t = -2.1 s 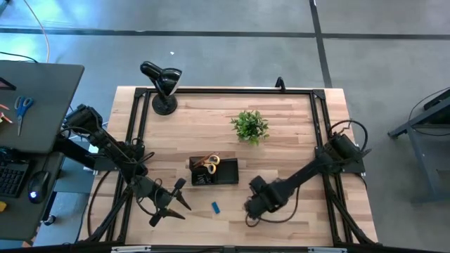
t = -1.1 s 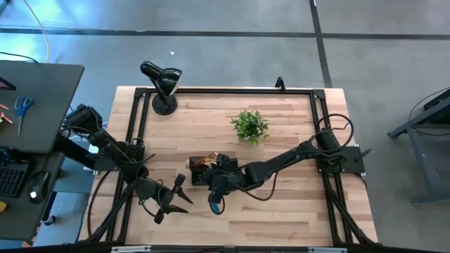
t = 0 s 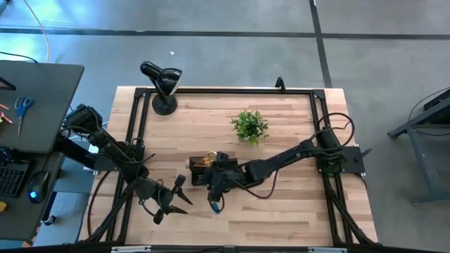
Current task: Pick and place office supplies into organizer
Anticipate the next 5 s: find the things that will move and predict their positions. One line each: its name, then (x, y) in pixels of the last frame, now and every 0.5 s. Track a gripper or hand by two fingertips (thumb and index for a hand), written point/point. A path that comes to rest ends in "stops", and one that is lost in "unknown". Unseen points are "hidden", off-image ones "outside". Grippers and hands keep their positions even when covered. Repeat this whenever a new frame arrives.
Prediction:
robot's left gripper: (192, 206)/(188, 214) (195, 208)/(190, 216) (206, 215)/(200, 222) (216, 209)/(210, 214) (219, 203)/(213, 208) (215, 203)/(210, 208) (216, 206)/(210, 211) (216, 206)/(215, 207) (207, 186)/(205, 188) (211, 201)/(209, 203) (208, 198)/(206, 200)
robot's right gripper: (202, 179)/(204, 170) (224, 201)/(226, 192) (244, 207)/(246, 199) (257, 201)/(260, 195) (262, 201)/(265, 194) stops

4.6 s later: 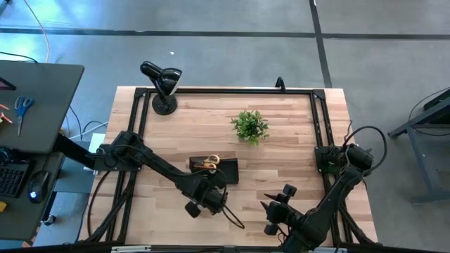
robot's left gripper: (212, 198)/(210, 199) (209, 197)/(207, 199) (203, 204)/(201, 206) (204, 198)/(202, 200) (211, 196)/(209, 198) (210, 197)/(208, 199) (209, 196)/(206, 199) (211, 193)/(204, 200) (215, 187)/(208, 195) (215, 188)/(208, 196) (213, 191)/(206, 199)

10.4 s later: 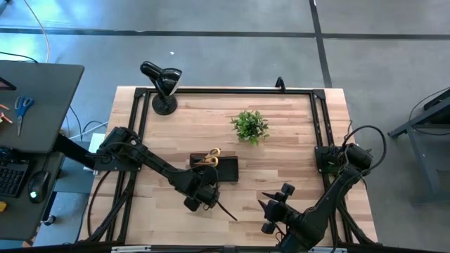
robot's left gripper: (211, 185)/(205, 193) (210, 185)/(205, 193) (209, 186)/(204, 195) (207, 192)/(204, 196) (202, 186)/(202, 187) (205, 175)/(205, 175) (206, 173)/(205, 177) (206, 170)/(203, 178) (208, 172)/(207, 177) (189, 159)/(189, 160) (179, 157)/(179, 157)
robot's right gripper: (259, 200)/(262, 193) (259, 200)/(262, 193) (259, 200)/(262, 193) (259, 200)/(262, 193) (259, 200)/(262, 193) (259, 200)/(262, 194) (259, 200)/(262, 193) (258, 200)/(262, 193) (260, 196)/(263, 191) (270, 167)/(270, 167) (245, 177)/(245, 177)

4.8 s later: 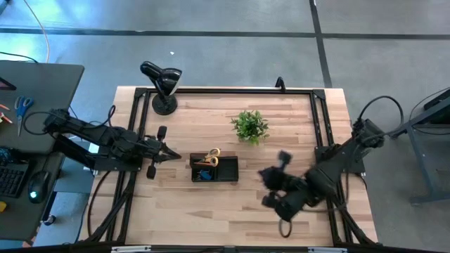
robot's left gripper: (181, 157)/(181, 157) (174, 154)/(174, 154) (169, 153)/(169, 153) (173, 158)/(173, 158) (176, 150)/(176, 150) (180, 145)/(180, 145) stops
robot's right gripper: (259, 171)/(259, 171) (238, 164)/(238, 164) (230, 145)/(230, 145) (245, 126)/(245, 126) (272, 121)/(272, 121) (276, 139)/(276, 139) (277, 140)/(277, 140) stops

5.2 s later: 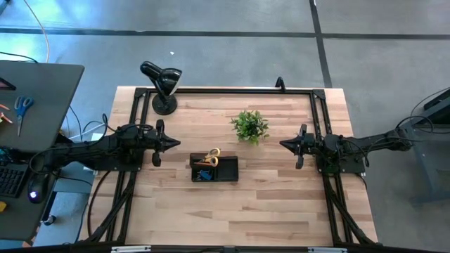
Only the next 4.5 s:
human hand: outside outside (10, 225)/(22, 207) (14, 202)/(27, 187) (18, 188)/(30, 175) stops

